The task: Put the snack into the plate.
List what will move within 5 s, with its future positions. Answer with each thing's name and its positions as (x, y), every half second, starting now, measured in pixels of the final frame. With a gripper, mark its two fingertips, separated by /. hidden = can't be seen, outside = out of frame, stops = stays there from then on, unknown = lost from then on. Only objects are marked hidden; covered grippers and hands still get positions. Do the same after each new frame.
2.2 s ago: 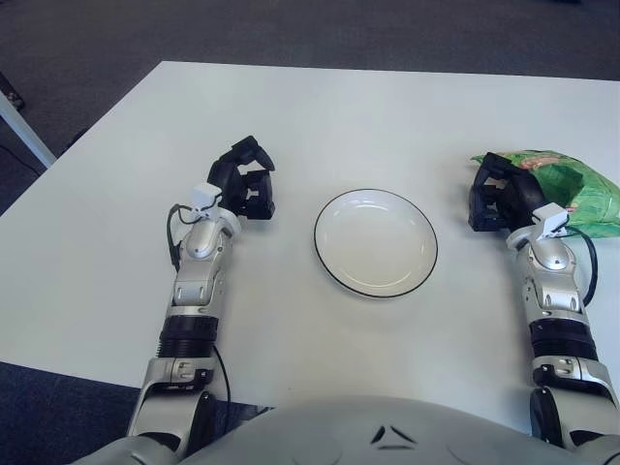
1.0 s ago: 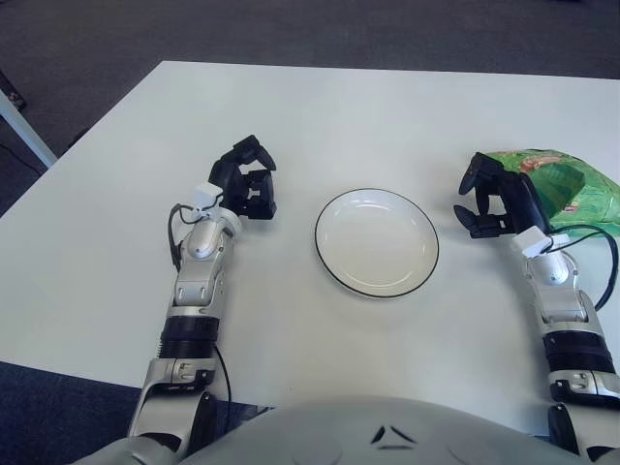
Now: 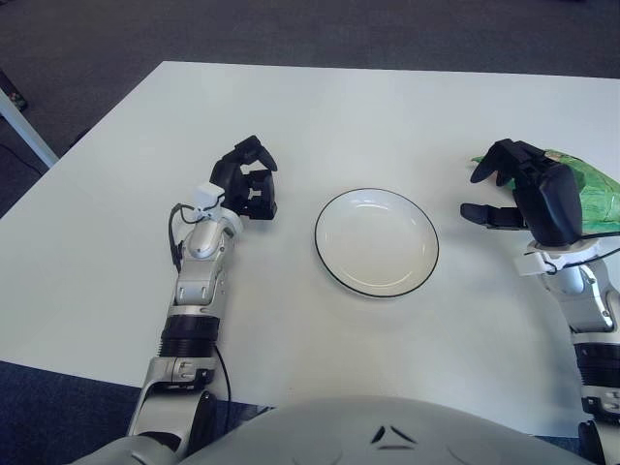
green bag of chips: (559, 190) (559, 190) (559, 190) (559, 190) (559, 190) (558, 189) (553, 185) (539, 171) (530, 164) (530, 165) (537, 174)
right gripper: (461, 208)/(472, 181) (493, 210)/(512, 177) (517, 200)/(537, 159) (548, 192)/(567, 147) (567, 187)/(586, 143) (576, 181)/(595, 139) (574, 172)/(588, 135) (559, 169)/(569, 138) (547, 169)/(555, 139) (548, 175)/(550, 143) (561, 191)/(554, 158)

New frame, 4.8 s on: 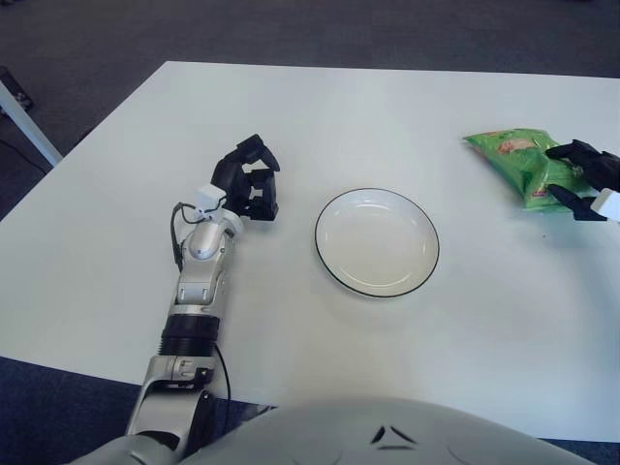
green bag of chips: (532, 167) (545, 185) (552, 197) (552, 197) (552, 198) (550, 199) (546, 202) (544, 202) (548, 198) (542, 199) (533, 203)
right gripper: (549, 187)/(546, 153) (578, 198)/(566, 166) (592, 196)/(579, 162) (586, 174)/(584, 133) (567, 175)/(569, 133) (536, 197)/(537, 158) (528, 205)/(522, 164) (526, 205)/(520, 163) (528, 202)/(531, 160) (517, 200)/(528, 166) (515, 189)/(526, 166)

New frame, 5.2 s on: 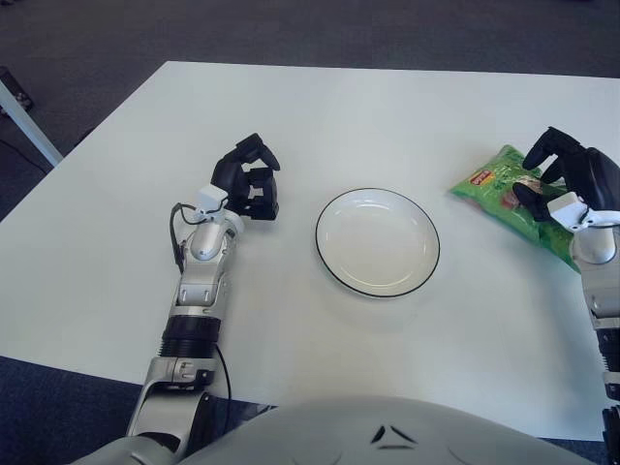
green bag of chips: (530, 204) (533, 209) (533, 209) (533, 209) (533, 209) (533, 209) (533, 209) (533, 209) (533, 209) (536, 205) (540, 194)
right gripper: (514, 185)/(525, 167) (525, 174)/(532, 158) (521, 171)/(524, 155) (526, 178)/(527, 159) (525, 187)/(532, 159) (527, 186)/(532, 141) (532, 184)/(533, 126) (534, 193)/(531, 135) (533, 212)/(523, 165) (529, 218)/(522, 175) (522, 211)/(525, 166)

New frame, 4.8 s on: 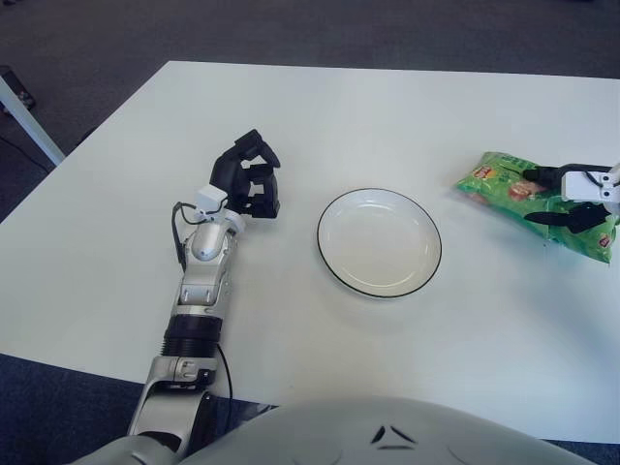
green bag of chips: (540, 201) (541, 182) (542, 169) (543, 168) (546, 171) stops
right gripper: (525, 217)/(523, 173) (517, 201)/(528, 155) (516, 193)/(542, 147) (523, 177)/(541, 149) (528, 157)/(542, 145) (524, 144)/(540, 141) (527, 142)/(543, 141) (534, 147)/(548, 144) (530, 158)/(540, 136) (523, 162)/(533, 118) (532, 159)/(547, 106)

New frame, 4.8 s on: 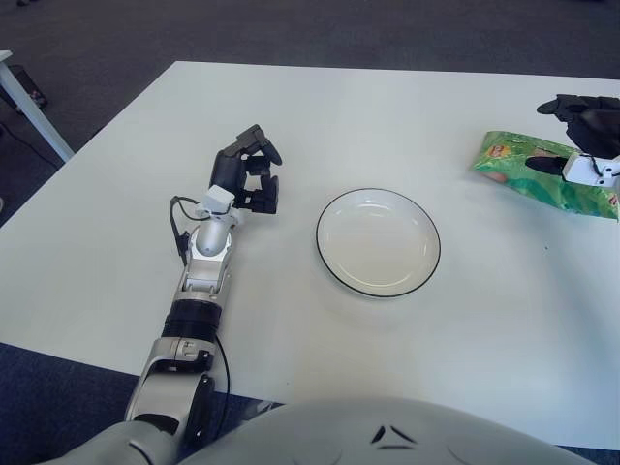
green bag of chips: (547, 173) (547, 173) (547, 173) (544, 172) (535, 171) (524, 170) (516, 170) (519, 169) (522, 165) (508, 159) (487, 141)
right gripper: (526, 162)/(538, 109) (542, 154)/(561, 101) (543, 156)/(561, 110) (539, 156)/(556, 116) (516, 167)/(536, 134) (506, 165)/(520, 134) (498, 164)/(509, 134) (502, 165)/(519, 133) (510, 157)/(531, 129) (498, 148)/(520, 120) (484, 127)/(504, 98)

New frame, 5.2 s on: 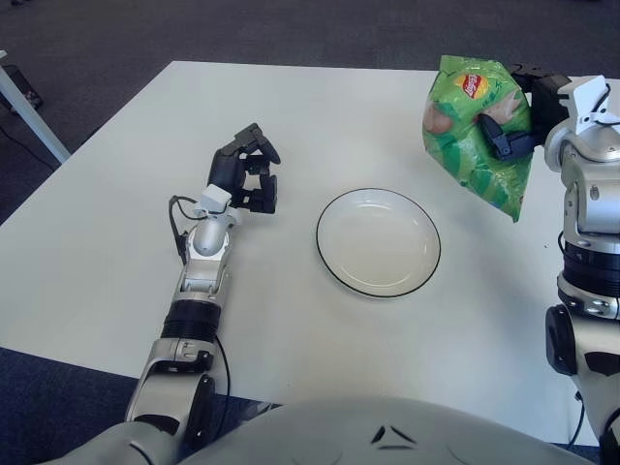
green bag of chips: (479, 132) (448, 122) (407, 149) (390, 168) (387, 187) (378, 211) (377, 213) stops
right gripper: (480, 117)/(498, 87) (458, 104)/(469, 74) (412, 137)/(415, 91) (390, 163)/(379, 112) (393, 183)/(369, 134) (400, 201)/(365, 158) (409, 202)/(357, 148) (437, 188)/(377, 125) (493, 152)/(438, 81) (539, 122)/(487, 46) (539, 140)/(520, 82)

